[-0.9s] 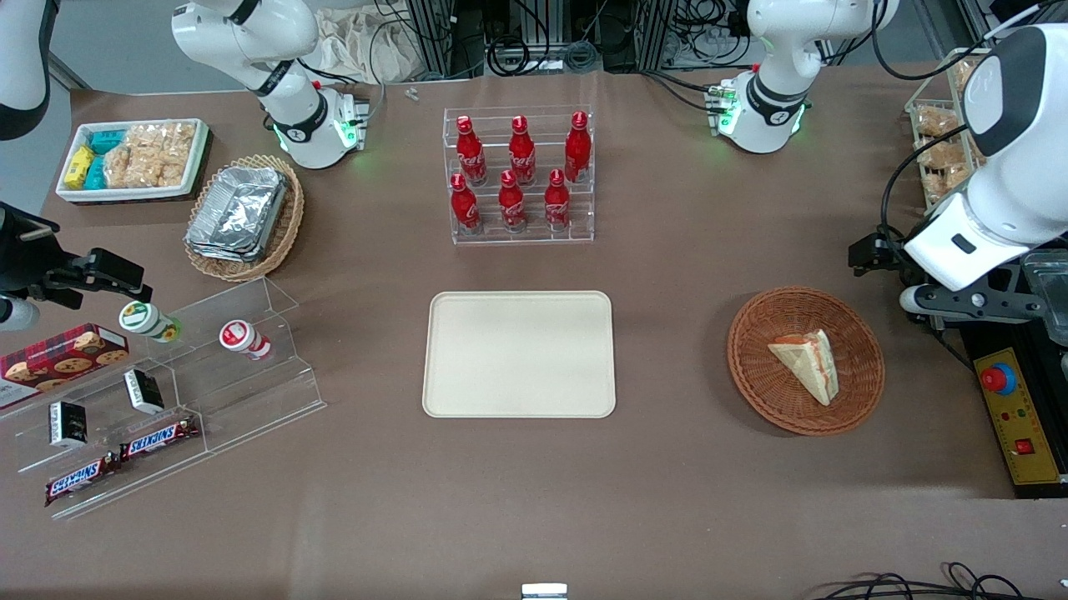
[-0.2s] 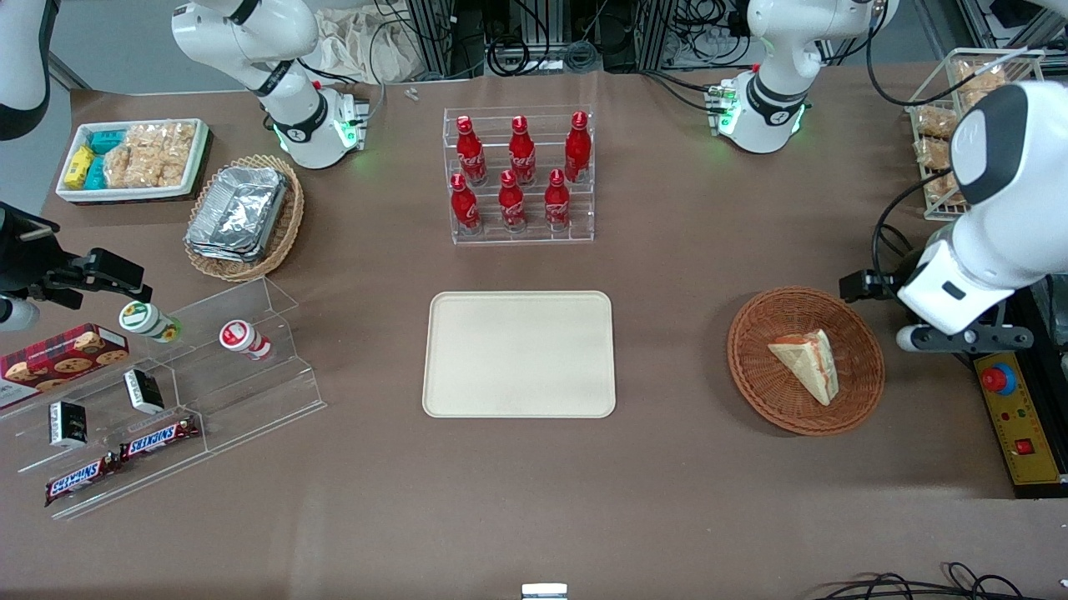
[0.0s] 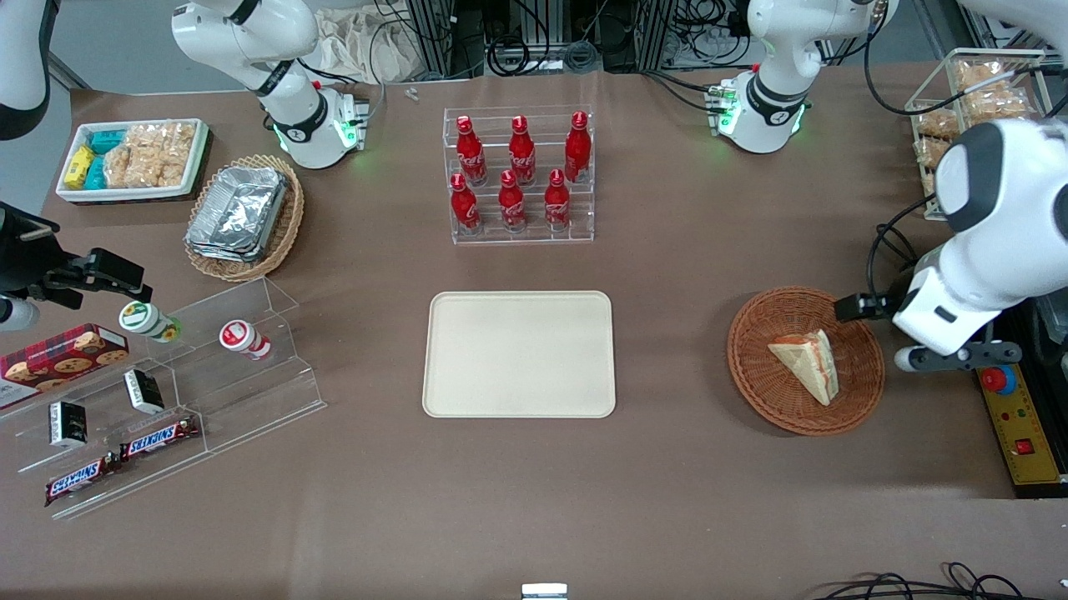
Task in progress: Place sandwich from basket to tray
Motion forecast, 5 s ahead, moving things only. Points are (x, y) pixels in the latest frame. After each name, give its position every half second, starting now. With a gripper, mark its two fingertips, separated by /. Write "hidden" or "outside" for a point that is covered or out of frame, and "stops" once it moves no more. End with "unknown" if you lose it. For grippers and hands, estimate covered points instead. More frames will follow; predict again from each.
wrapped triangular sandwich: (809, 363) (809, 363) (809, 363) (809, 363) (809, 363) (809, 366) (828, 358) (855, 324) hidden hidden hidden
gripper: (843, 326)/(902, 321) (814, 356)/(859, 337) (801, 362)/(840, 338) (805, 360)/(841, 334) (795, 367)/(826, 338) (798, 367)/(813, 351) (817, 358)/(826, 351) (858, 310)/(870, 305) (714, 280)/(727, 279) (611, 311)/(621, 311) (593, 332)/(602, 332)

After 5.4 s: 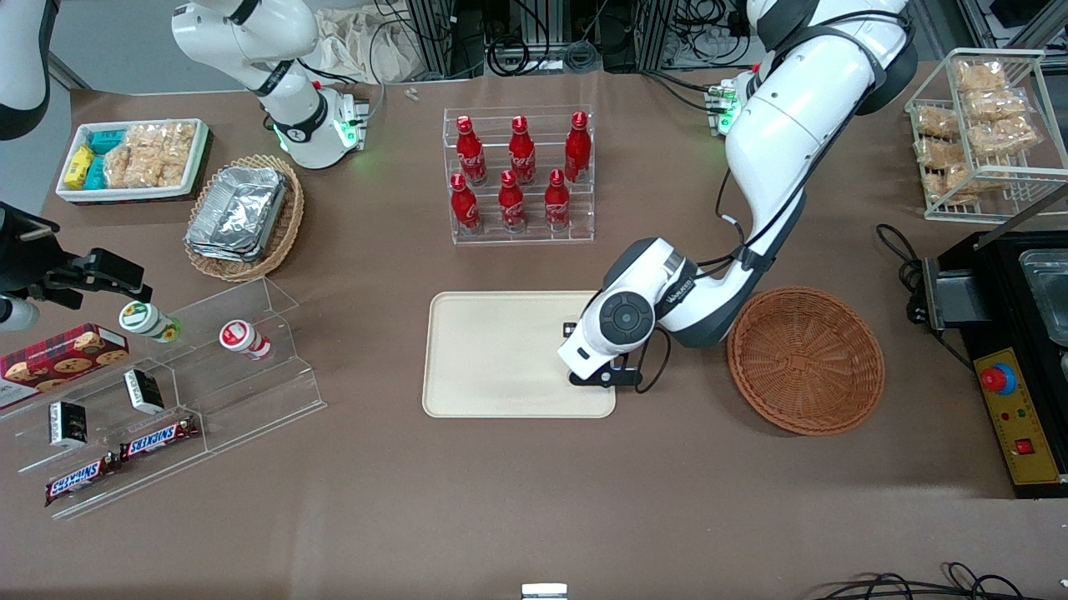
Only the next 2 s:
gripper: (587, 336)/(602, 336) (573, 340)/(616, 339) (632, 363)/(683, 355) (760, 342)/(819, 331) (832, 306)/(895, 310)

